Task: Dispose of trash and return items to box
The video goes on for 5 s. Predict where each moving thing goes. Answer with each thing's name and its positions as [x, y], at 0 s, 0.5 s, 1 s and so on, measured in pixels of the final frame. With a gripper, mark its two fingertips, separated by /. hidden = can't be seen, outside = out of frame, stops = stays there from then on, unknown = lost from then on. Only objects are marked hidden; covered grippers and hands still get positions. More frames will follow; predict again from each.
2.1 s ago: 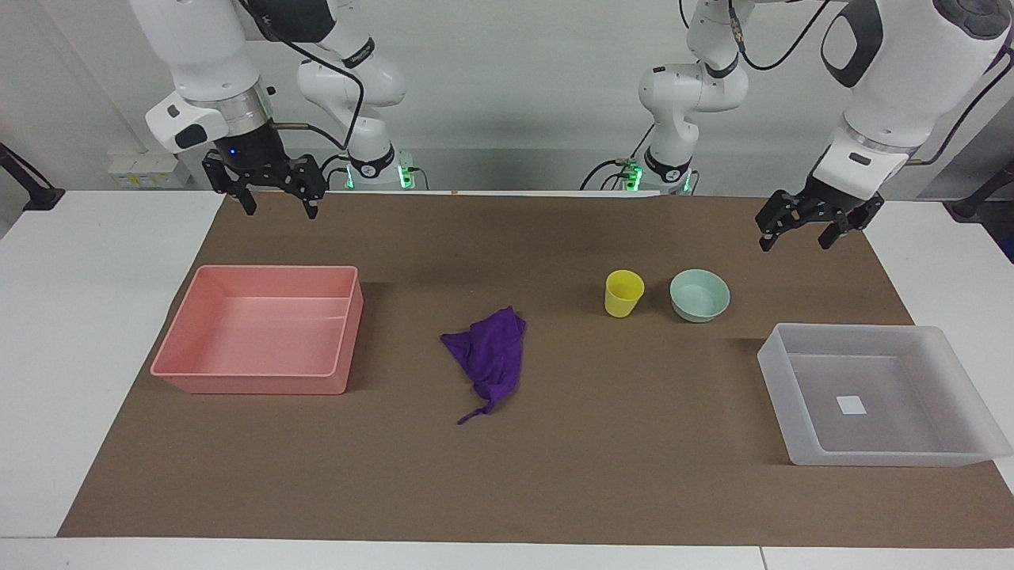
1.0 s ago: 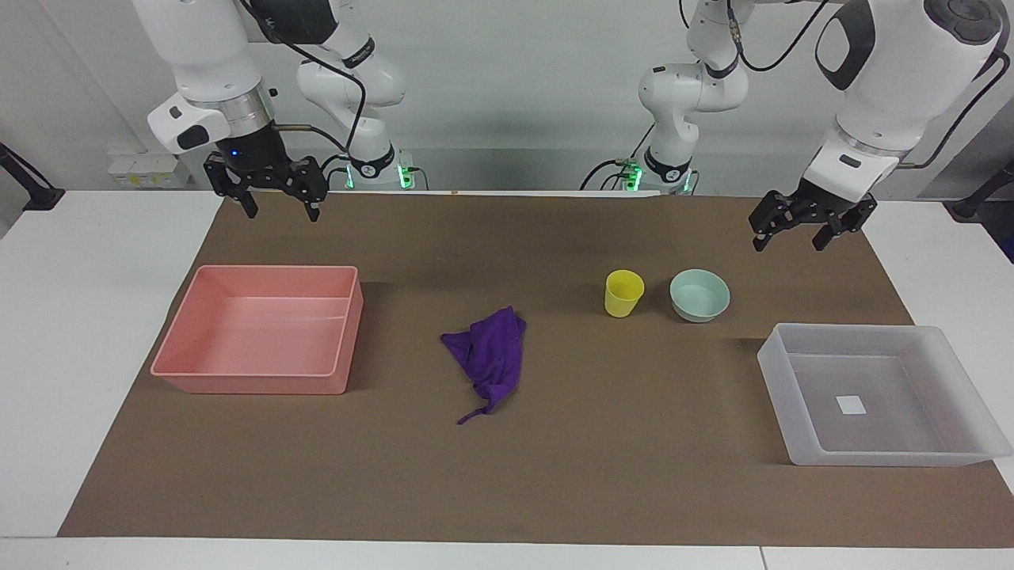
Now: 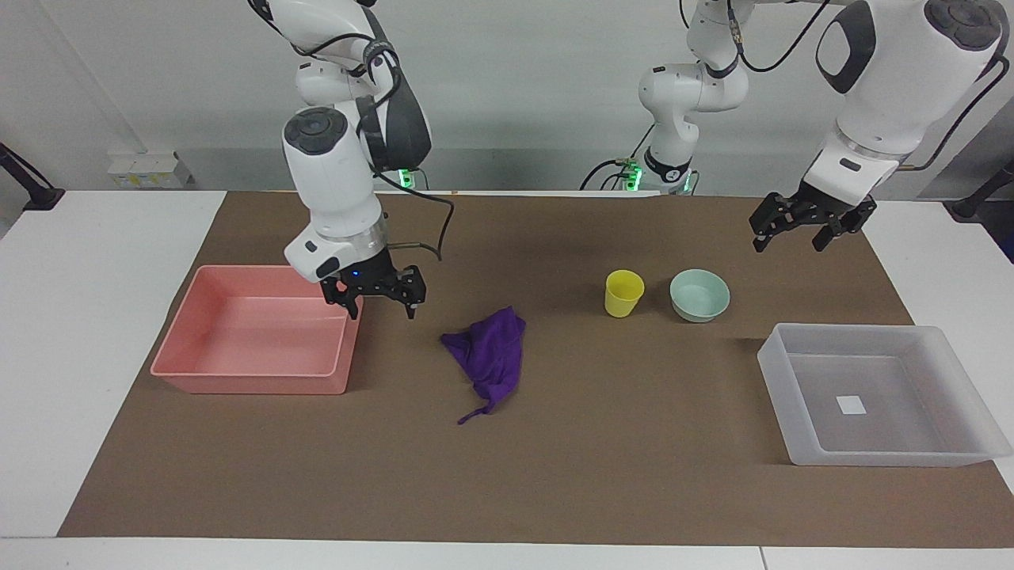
purple cloth: [490, 355] [490, 355] [490, 355] [490, 355] [488, 357] [454, 345] [389, 312] [342, 293] [286, 285] [275, 321] [282, 331]
pale green bowl: [699, 295] [699, 295] [699, 295] [697, 291] [710, 279] [768, 277] [843, 318] [868, 370] [855, 397] stops
robot's left gripper: [761, 248]/[816, 245] [729, 265]/[777, 262] [708, 289]/[749, 288] [709, 288]/[733, 287] [731, 280]/[732, 280] [790, 256]/[791, 256] [892, 330]/[893, 330] [886, 382]/[887, 381] [878, 389]/[897, 384] [825, 321]/[875, 317] [708, 261]/[756, 266]
robot's right gripper: [356, 315]/[409, 314] [409, 338]/[456, 335] [449, 348]/[493, 346] [458, 356]/[501, 354] [475, 356]/[495, 357] [450, 342]/[455, 342] [365, 289]/[370, 291] [303, 265]/[307, 268] [269, 278]/[271, 281] [263, 307]/[266, 311] [244, 295]/[262, 314]

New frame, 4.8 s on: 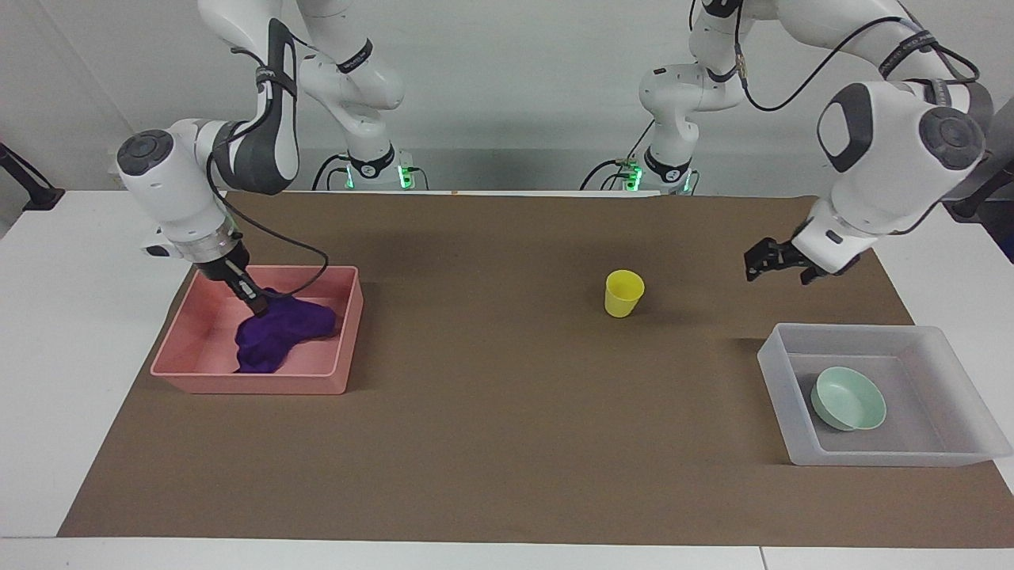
yellow cup: [623, 293] [623, 293] [623, 293] [645, 286] [738, 278] [848, 303] [882, 338] [888, 357] [871, 367] [851, 379] [849, 382]
robot's left gripper: [754, 278]/[805, 279] [653, 278]/[695, 284] [624, 291]/[656, 293] [644, 292]/[645, 292] [768, 267]/[769, 267] [883, 294]/[884, 294] [906, 342]/[907, 341] [909, 356]/[910, 356] [888, 364]/[889, 364] [868, 371]/[884, 370] [852, 315]/[911, 317]
robot's right gripper: [253, 301]/[263, 313] [230, 280]/[259, 304] [247, 247]/[293, 262] [264, 223]/[317, 235] [265, 210]/[318, 222] stops

